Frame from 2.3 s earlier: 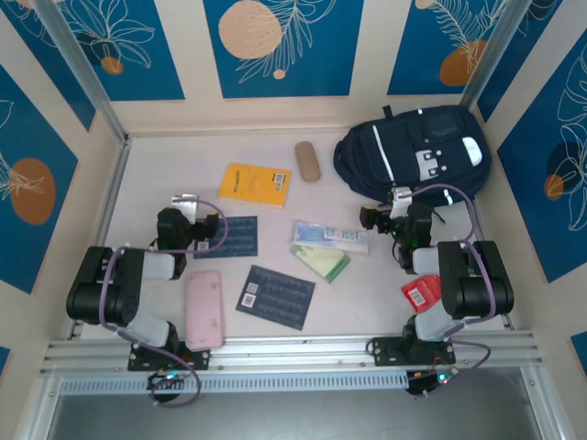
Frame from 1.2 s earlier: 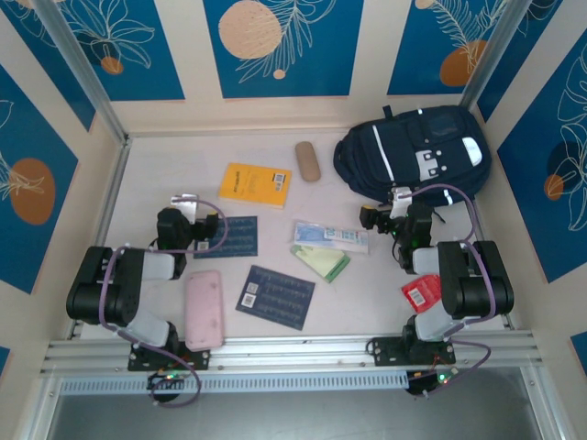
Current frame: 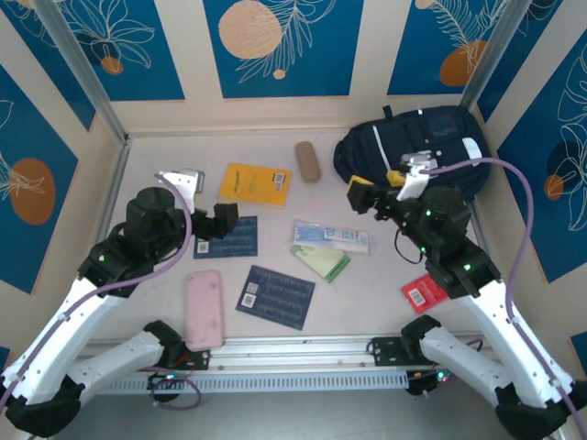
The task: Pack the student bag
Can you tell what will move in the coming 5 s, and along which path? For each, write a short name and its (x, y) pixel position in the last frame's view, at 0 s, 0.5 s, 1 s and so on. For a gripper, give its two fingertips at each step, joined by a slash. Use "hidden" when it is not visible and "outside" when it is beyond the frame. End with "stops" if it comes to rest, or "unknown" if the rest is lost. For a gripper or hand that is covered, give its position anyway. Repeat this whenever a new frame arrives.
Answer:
navy backpack: (413, 155) (413, 155) (413, 155) (413, 156) (407, 164) (389, 180) (375, 192) (368, 201) (362, 208) stops
robot's left gripper: (197, 195)/(233, 203) (213, 215)/(247, 220) (211, 215)/(246, 220) (215, 216)/(249, 220) (218, 217)/(252, 222) (233, 221)/(263, 227) (264, 223)/(288, 231) (277, 228)/(299, 237) (260, 233)/(284, 242) (259, 234)/(283, 243) (256, 236)/(281, 245)
robot's right gripper: (351, 178)/(385, 173) (343, 185)/(371, 191) (361, 168)/(377, 169) (370, 166)/(376, 165) (376, 157)/(376, 157) (365, 165)/(365, 165) (346, 180)/(346, 180) (329, 202)/(329, 202) (317, 206)/(339, 210) (309, 218)/(335, 220) (313, 229)/(332, 225)

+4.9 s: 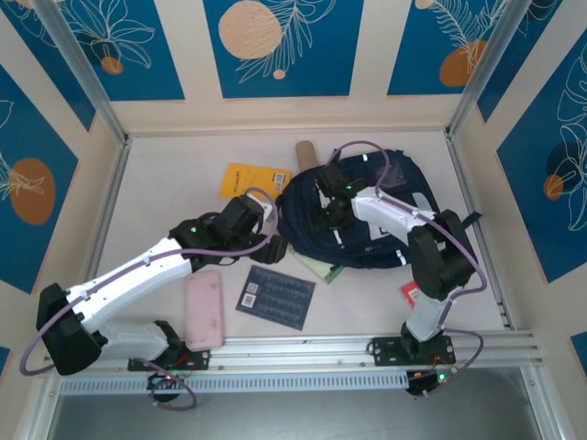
navy backpack: (360, 210) (360, 209) (360, 206) (360, 206) (361, 205) (361, 206) (359, 209) (356, 214) (354, 218) (354, 222) (358, 225)
robot's left gripper: (256, 236)/(281, 246) (254, 236)/(279, 245) (261, 228)/(285, 240) (299, 241)/(314, 255) (320, 241)/(334, 254) (325, 241)/(338, 251) (323, 245)/(323, 245) (304, 243)/(304, 243) (284, 237)/(284, 237) (292, 245)/(292, 245) (306, 249)/(306, 249)
robot's right gripper: (313, 227)/(332, 224) (321, 226)/(321, 226) (332, 205)/(333, 205) (340, 188)/(340, 188) (341, 184)/(341, 184) (338, 184)/(339, 185) (334, 192)/(334, 192) (329, 199)/(329, 199) (322, 204)/(322, 204) (321, 197)/(343, 197) (358, 224)/(368, 232)

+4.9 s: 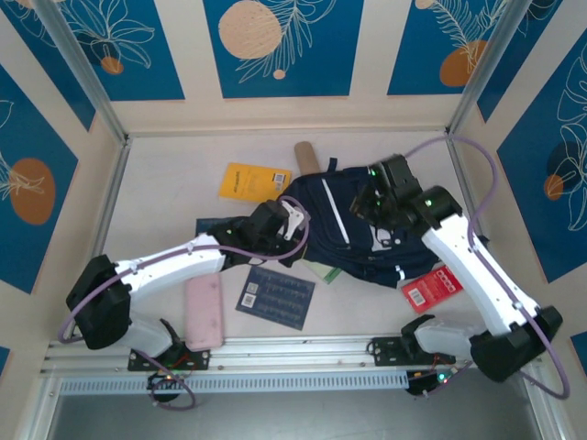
robot's left gripper: (303, 249)/(303, 249) (308, 246)/(308, 246) (297, 250)/(301, 252) (277, 258)/(282, 260) (266, 256)/(271, 258) (267, 259)/(273, 261) (278, 256)/(289, 263) (294, 256)/(305, 266) (301, 261)/(312, 271) (307, 257)/(308, 257) (303, 257)/(304, 258)
robot's right gripper: (357, 208)/(363, 211) (381, 276)/(381, 277) (379, 270)/(381, 272) (317, 234)/(348, 238) (315, 242)/(332, 239) (319, 242)/(324, 241) (330, 227)/(331, 227) (333, 225)/(334, 225) stops

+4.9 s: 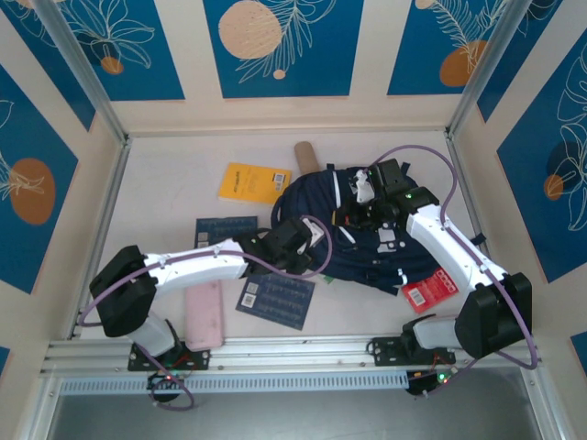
navy backpack: (359, 226) (358, 227) (358, 230) (358, 229) (350, 218) (344, 210) stops
robot's left gripper: (304, 257)/(304, 257) (293, 249)/(293, 249) (288, 244)/(288, 244) (291, 249)/(291, 249) (294, 248)/(294, 248) (304, 259)/(304, 259) (314, 257)/(314, 257) (317, 259)/(317, 259) (316, 260)/(316, 260) (318, 263)/(318, 263) (319, 260)/(321, 261)
robot's right gripper: (334, 222)/(334, 222) (333, 223)/(333, 223) (325, 228)/(338, 228) (355, 260)/(355, 260) (371, 282)/(372, 282) (366, 230)/(376, 237) (340, 254)/(350, 276) (335, 245)/(340, 262) (345, 254)/(345, 254) stops

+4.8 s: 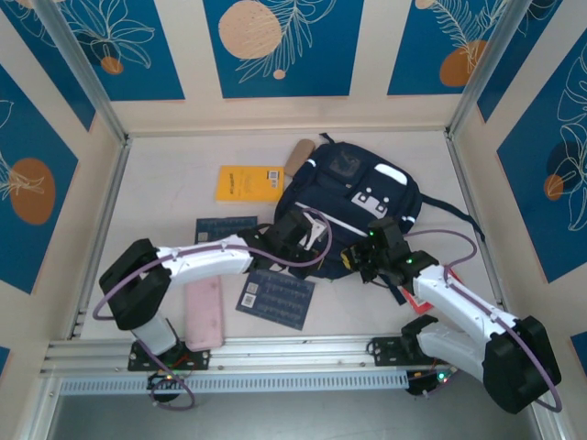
navy backpack: (348, 207) (348, 207) (349, 207) (354, 209) (359, 210) (362, 210) (363, 212) (363, 214) (367, 214) (371, 214) (373, 212)
robot's left gripper: (320, 261)/(320, 261) (319, 261)/(323, 264) (318, 262)/(318, 262) (301, 252)/(301, 252) (309, 248)/(309, 248) (325, 252)/(325, 252) (325, 257)/(325, 257) (324, 252)/(324, 252) (312, 243)/(312, 243) (309, 224)/(309, 224) (308, 207)/(309, 207)
robot's right gripper: (344, 257)/(344, 257) (342, 257)/(342, 257) (346, 258)/(346, 258) (360, 254)/(360, 255) (383, 244)/(383, 244) (357, 240)/(367, 255) (347, 245)/(354, 255) (361, 245)/(361, 245) (375, 239)/(375, 239) (383, 231)/(383, 231) (382, 227)/(382, 227)

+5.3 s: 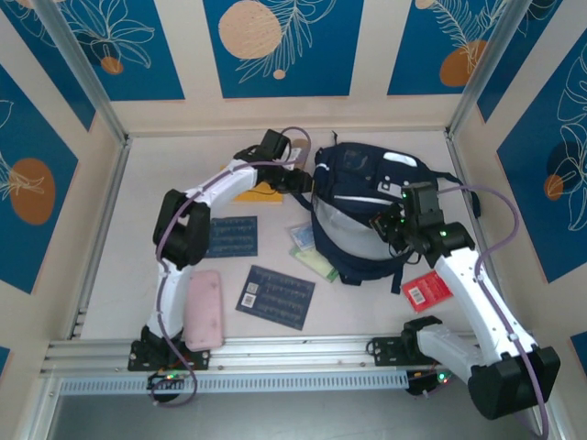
navy backpack: (373, 210) (368, 206) (363, 199) stops
pink pencil case: (204, 310) (204, 310) (204, 310) (204, 310) (203, 310) (209, 306) (223, 289) (225, 276) (242, 261) (269, 248) (280, 244)
dark blue notebook: (275, 297) (275, 297) (275, 297) (275, 297) (275, 297) (275, 297) (276, 297) (282, 295) (288, 293) stops
robot's left gripper: (301, 190)/(311, 189) (270, 180)/(286, 179) (227, 194)/(255, 192) (181, 265)/(216, 260) (185, 292)/(219, 284) (193, 293)/(223, 287) (217, 263)/(236, 259) (223, 256)/(232, 254) (233, 224)/(242, 223) (267, 208)/(272, 207) (274, 201)/(279, 198)
robot's right gripper: (374, 223)/(374, 223) (366, 183)/(366, 183) (360, 184)/(360, 184) (359, 209)/(359, 209) (358, 210)/(358, 211) (357, 210)/(357, 211) (357, 210)/(357, 211) (348, 202)/(361, 212) (310, 204)/(329, 210) (283, 226)/(291, 229) (281, 237)/(281, 237)

